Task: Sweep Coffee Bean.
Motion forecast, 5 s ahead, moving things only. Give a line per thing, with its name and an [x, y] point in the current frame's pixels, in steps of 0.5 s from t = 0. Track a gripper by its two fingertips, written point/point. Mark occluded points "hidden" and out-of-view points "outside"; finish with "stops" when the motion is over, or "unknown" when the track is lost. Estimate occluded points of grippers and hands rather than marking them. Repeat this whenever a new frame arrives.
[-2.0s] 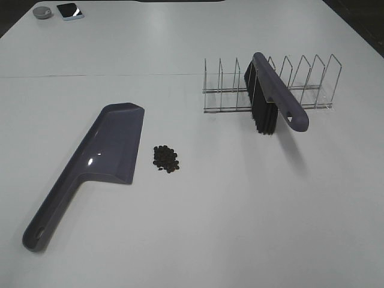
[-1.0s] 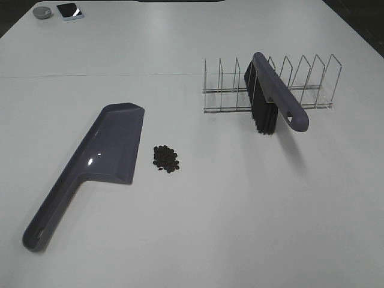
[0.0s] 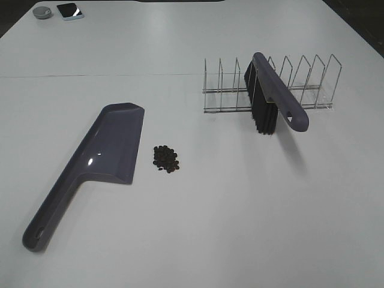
left gripper: outside outside outside outside outside outside [3, 180]/[59, 187] [21, 183]/[69, 189] [40, 185]/[78, 192] [53, 185]/[83, 192] [59, 184]/[82, 189]

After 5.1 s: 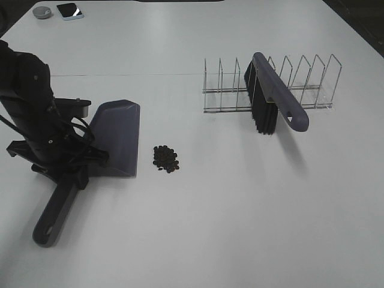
purple-gray dustpan: [93, 160] [83, 164] [79, 152] [79, 153] [79, 153] [79, 153] [78, 154] [77, 156] stops
left gripper: [60, 184]/[82, 189] [48, 186]/[69, 192] [41, 175]/[64, 181] [41, 175]/[64, 181] [41, 175]/[64, 181] [41, 175]/[64, 181] [40, 175]/[63, 181] [39, 177]/[62, 183] stops
right gripper: outside outside outside outside outside outside [310, 58]/[366, 66] [266, 67]/[314, 73] [247, 91]/[292, 91] [247, 107]/[293, 104] [247, 109]/[292, 106]

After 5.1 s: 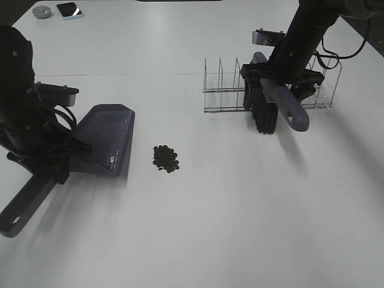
purple-gray dustpan: [77, 158] [77, 157] [77, 157] [81, 163] [85, 169] [96, 181] stops
purple brush with black bristles: [272, 94] [273, 94] [275, 93] [298, 99] [325, 106] [305, 111] [268, 121] [226, 149] [187, 172] [149, 170] [137, 154]
pile of dark coffee beans: [166, 159] [166, 159] [166, 159] [166, 159] [166, 159] [166, 159] [166, 159] [166, 159] [166, 159] [104, 164] [100, 167]
left gripper: [38, 178]/[61, 184] [38, 177]/[62, 183] [38, 177]/[62, 183] [43, 183]/[66, 189] [47, 190]/[71, 196] [58, 204]/[80, 212] [58, 205]/[80, 212] [58, 204]/[80, 211] stops
right gripper: [247, 109]/[291, 106] [259, 109]/[284, 106] [264, 109]/[284, 106] [286, 117]/[308, 114] [312, 126]/[334, 123] [290, 131]/[311, 127] [257, 138]/[278, 134] [215, 163]/[236, 158] [172, 185]/[197, 180] [134, 184]/[161, 181] [126, 173]/[151, 169]

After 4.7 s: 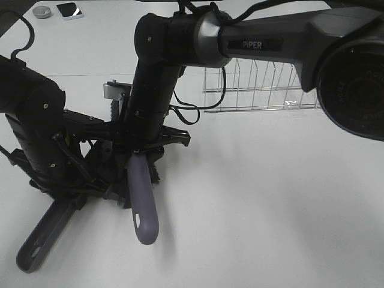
purple brush with black bristles: [135, 166] [138, 148] [145, 120] [187, 105] [270, 126] [298, 126] [325, 117] [335, 126] [325, 126] [310, 108] [296, 97]
pile of dark coffee beans: [104, 164] [98, 168] [98, 168] [98, 168] [98, 168] [99, 169] stops
left gripper: [58, 202]/[79, 209] [58, 202]/[79, 209] [58, 202]/[79, 209] [58, 202]/[79, 209] [60, 203]/[82, 210] [62, 205]/[84, 211] [64, 206]/[86, 213] stops
right gripper: [122, 181]/[148, 179] [128, 169]/[152, 165] [136, 139]/[159, 135] [178, 123]/[201, 118] [255, 145]/[278, 140] [282, 147]/[306, 142] [313, 139]/[337, 135] [325, 146]/[349, 143] [315, 145]/[338, 142] [300, 127]/[321, 124] [286, 115]/[306, 112]

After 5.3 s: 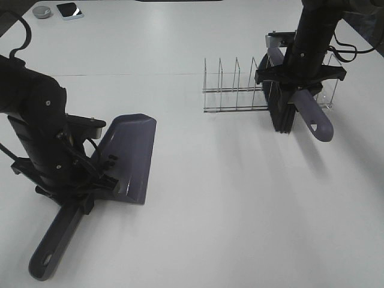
purple-gray dustpan: [99, 182] [99, 182] [100, 182] [103, 179] [111, 171] [120, 162] [124, 158] stops
purple brush with black bristles: [292, 95] [286, 95] [286, 88] [286, 92] stops
pile of dark coffee beans: [99, 172] [99, 172] [99, 171] [101, 170] [107, 165] [113, 160] [116, 158] stops
left gripper: [64, 208]/[87, 214] [64, 208]/[87, 215] [65, 208]/[88, 214] [69, 206]/[92, 211] [72, 198]/[100, 204] [75, 189]/[110, 195] [60, 163]/[102, 168] outside outside outside outside
right gripper: [280, 112]/[301, 109] [276, 109]/[298, 107] [271, 93]/[301, 91] [271, 72]/[302, 72] [274, 56]/[306, 57] [278, 41]/[312, 43] [291, 26]/[328, 30] outside outside outside outside

